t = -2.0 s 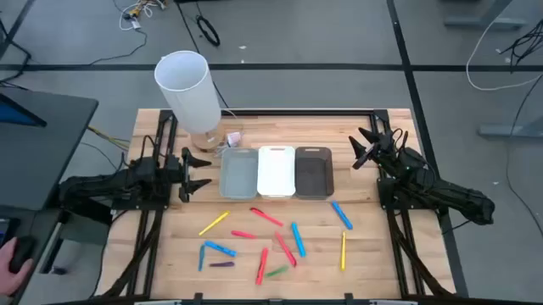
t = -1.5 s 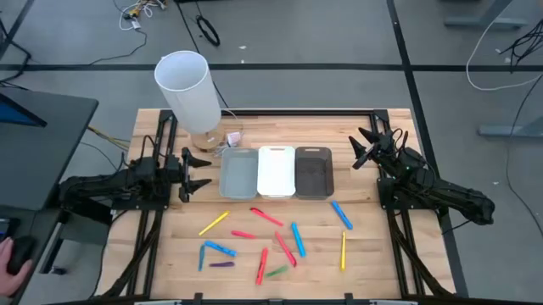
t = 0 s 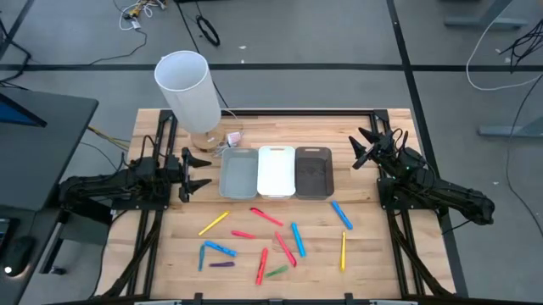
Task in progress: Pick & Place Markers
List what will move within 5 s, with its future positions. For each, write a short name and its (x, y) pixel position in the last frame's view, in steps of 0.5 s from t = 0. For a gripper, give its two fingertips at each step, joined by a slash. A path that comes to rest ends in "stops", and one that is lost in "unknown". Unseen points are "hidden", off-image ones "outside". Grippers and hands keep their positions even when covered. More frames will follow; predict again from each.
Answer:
robot's right gripper: (349, 136)/(358, 128) (349, 136)/(358, 128) (349, 136)/(358, 128) (349, 136)/(358, 128) (353, 132)/(364, 123) (357, 117)/(369, 105) (347, 115)/(354, 96) (352, 95)/(360, 79) (347, 87)/(358, 78) (334, 106)/(346, 100) (330, 145)/(342, 139)

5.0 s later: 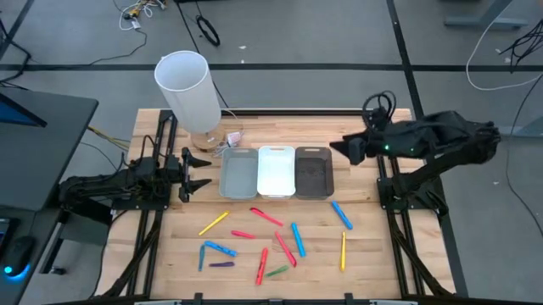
robot's right gripper: (330, 145)/(342, 139) (329, 185)/(340, 178) (340, 215)/(352, 205) (347, 219)/(362, 206) (343, 218)/(360, 206) (346, 213)/(362, 200) (343, 213)/(358, 200) (340, 215)/(354, 203) (340, 217)/(354, 205) (335, 221)/(349, 210) (333, 221)/(347, 210)

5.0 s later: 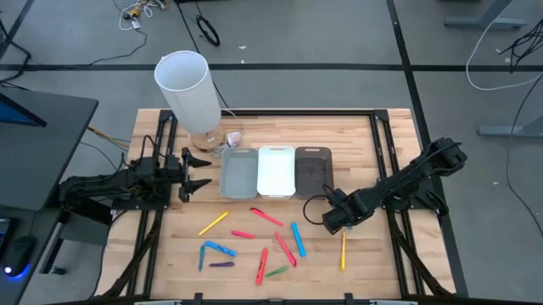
blue marker: (342, 215) (342, 215) (341, 216) (339, 218) (338, 220) (344, 218) (350, 215) (350, 212) (339, 195) (330, 176) (326, 163)
robot's right gripper: (334, 221)/(348, 210) (333, 222)/(345, 213) (336, 223)/(343, 217) (337, 222)/(339, 220) (334, 225)/(337, 223) (341, 222)/(343, 220) (345, 219)/(348, 216) (346, 213)/(349, 212) (336, 196)/(339, 195) (327, 176)/(330, 176) (324, 164)/(327, 164)

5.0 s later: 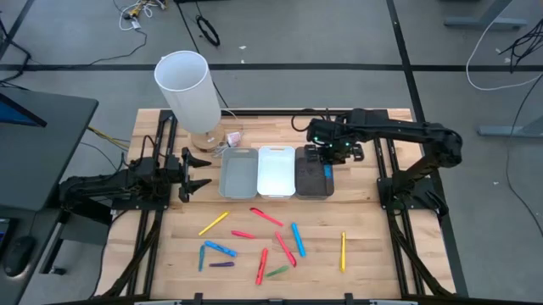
blue marker: (326, 162) (318, 163) (313, 166) (307, 169) (306, 173) stops
robot's right gripper: (323, 164)/(327, 164) (316, 166)/(319, 165) (311, 169)/(315, 169) (305, 171)/(308, 171) (304, 175)/(306, 175) (302, 177)/(308, 176) (299, 176)/(311, 175) (301, 174)/(313, 173) (303, 172)/(314, 171) (311, 167)/(323, 166) (314, 159)/(327, 158)

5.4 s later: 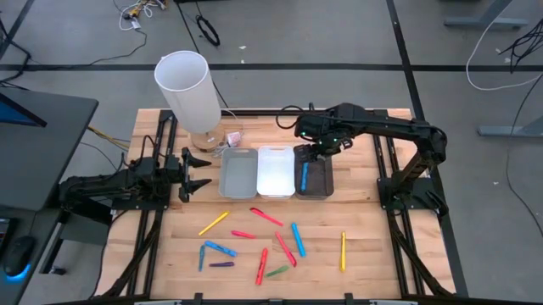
robot's right gripper: (310, 160)/(322, 156) (309, 176)/(321, 174) (313, 200)/(326, 196) (322, 218)/(335, 215) (301, 231)/(315, 226) (298, 238)/(311, 234) (296, 242)/(309, 237) (291, 245)/(303, 240) (291, 245)/(303, 240) (290, 246)/(301, 241) (294, 245)/(298, 243)

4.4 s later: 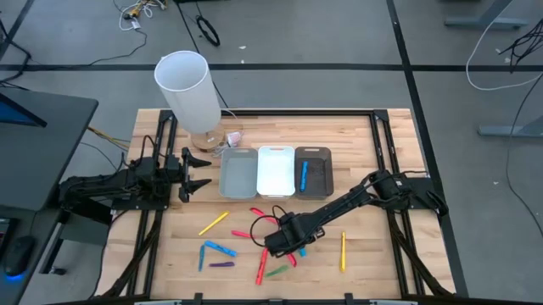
blue marker: (299, 240) (297, 240) (296, 240) (296, 240) (296, 240) (300, 238) (304, 234) (306, 229) (305, 220) (304, 194) (310, 179)
robot's right gripper: (291, 245)/(302, 240) (293, 245)/(299, 243) (294, 244)/(297, 243) (294, 244)/(297, 243) (294, 244)/(297, 243) (295, 245)/(298, 244) (303, 238)/(306, 237) (303, 234)/(306, 233) (304, 225)/(308, 224) (301, 198)/(304, 198) (310, 183)/(314, 183)

